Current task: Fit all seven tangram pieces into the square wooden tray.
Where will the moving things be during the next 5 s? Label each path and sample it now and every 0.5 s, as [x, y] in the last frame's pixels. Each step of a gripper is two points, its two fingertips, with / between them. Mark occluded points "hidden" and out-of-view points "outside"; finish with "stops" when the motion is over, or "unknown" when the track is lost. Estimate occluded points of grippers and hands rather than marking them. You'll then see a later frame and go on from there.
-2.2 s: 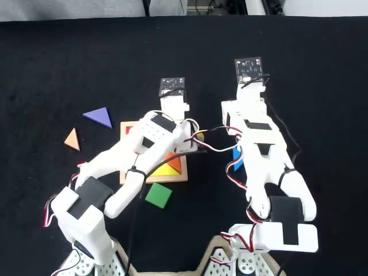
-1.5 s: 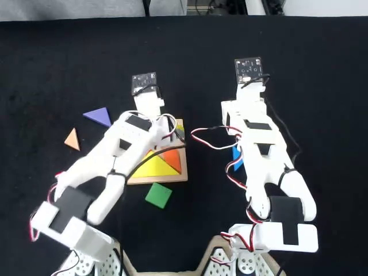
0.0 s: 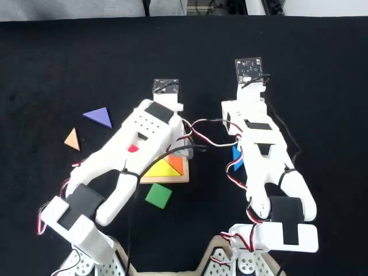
left gripper: [169, 148]/[190, 138] [110, 139]/[135, 126] [74, 133]/[100, 119] [74, 133]/[95, 119] [82, 127]/[96, 118] [85, 124]/[97, 115] [86, 123]/[98, 112] [87, 122]/[99, 108] [88, 121]/[100, 108] [89, 121]/[100, 109] [90, 122]/[104, 109]

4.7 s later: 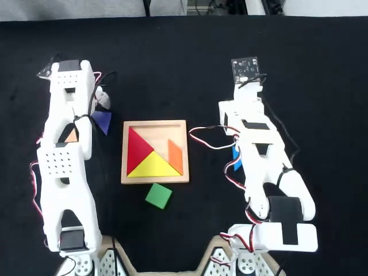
purple triangle: [102, 120] [102, 120] [102, 120] [100, 121] [99, 122] [98, 124] [125, 122] [156, 126] [175, 131] stops
left gripper: [89, 121]/[101, 109] [91, 122]/[107, 109] [92, 122]/[107, 110] [92, 122]/[103, 113] [91, 122]/[101, 114] [91, 124]/[100, 116] [117, 125]/[127, 113] [148, 131]/[159, 118] [168, 137]/[178, 124] [168, 138]/[179, 124] [168, 137]/[181, 120]
right gripper: [242, 133]/[248, 133] [242, 133]/[248, 133] [242, 133]/[248, 133] [242, 133]/[248, 133] [242, 133]/[248, 133] [242, 133]/[248, 133] [242, 133]/[248, 133] [250, 132]/[256, 133] [255, 132]/[260, 132] stops

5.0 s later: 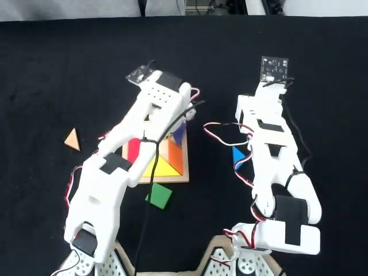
left gripper: [168, 137]/[181, 120] [127, 119]/[151, 86] [104, 130]/[131, 98] [87, 138]/[114, 107] [92, 137]/[110, 103] [95, 137]/[109, 103] [96, 138]/[109, 103] [96, 138]/[109, 103] [97, 138]/[111, 103] stops
right gripper: [255, 132]/[260, 132] [255, 132]/[260, 132] [252, 132]/[258, 132] [249, 131]/[254, 132] [241, 130]/[247, 131] [218, 125]/[224, 124] [195, 121]/[200, 119] [187, 125]/[193, 123] [182, 127]/[187, 125] [183, 127]/[188, 124] [192, 122]/[198, 120]

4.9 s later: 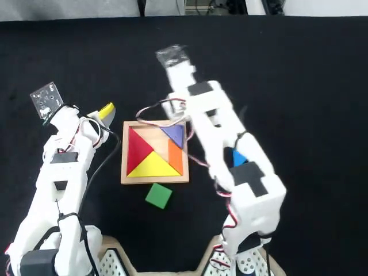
right gripper: [191, 121]/[197, 118] [196, 128]/[201, 126] [196, 129]/[201, 127] [196, 129]/[201, 127] [191, 132]/[196, 129] [183, 135]/[189, 133] [178, 138]/[184, 135] [177, 138]/[182, 136] [178, 137]/[183, 135] [178, 140]/[183, 137] [180, 140]/[186, 138]

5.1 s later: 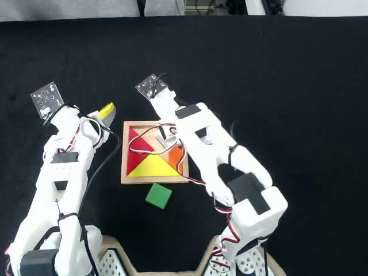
left gripper: [99, 137]/[113, 103] [99, 137]/[113, 103] [92, 139]/[110, 107] [71, 143]/[93, 117] [36, 138]/[48, 125] outside outside outside outside [57, 143]/[78, 137] [60, 142]/[81, 137]
right gripper: [181, 140]/[186, 137] [189, 141]/[195, 138] [201, 138]/[206, 136] [213, 133]/[219, 132] [214, 133]/[220, 131] [216, 132]/[222, 130] [218, 132]/[224, 131] [219, 134]/[225, 133] [220, 136]/[226, 135] stops

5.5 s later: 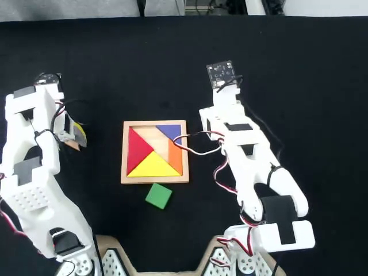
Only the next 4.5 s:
small peach triangle: [72, 140] [72, 140] [74, 140] [75, 140] [78, 139] [85, 139] [116, 140] [148, 141] [161, 143] [162, 144]
left gripper: [62, 141]/[84, 136] [62, 139]/[82, 131] [65, 138]/[81, 131] [68, 138]/[81, 132] [71, 138]/[84, 132] [78, 136]/[92, 131] [110, 137]/[123, 132] [141, 139]/[155, 133] [155, 140]/[169, 134] [155, 141]/[170, 135]
right gripper: [224, 136]/[230, 135] [224, 136]/[230, 135] [224, 136]/[230, 135] [224, 136]/[230, 135] [224, 136]/[230, 135] [224, 136]/[230, 135] [229, 134]/[234, 133] [233, 133]/[239, 132] stops

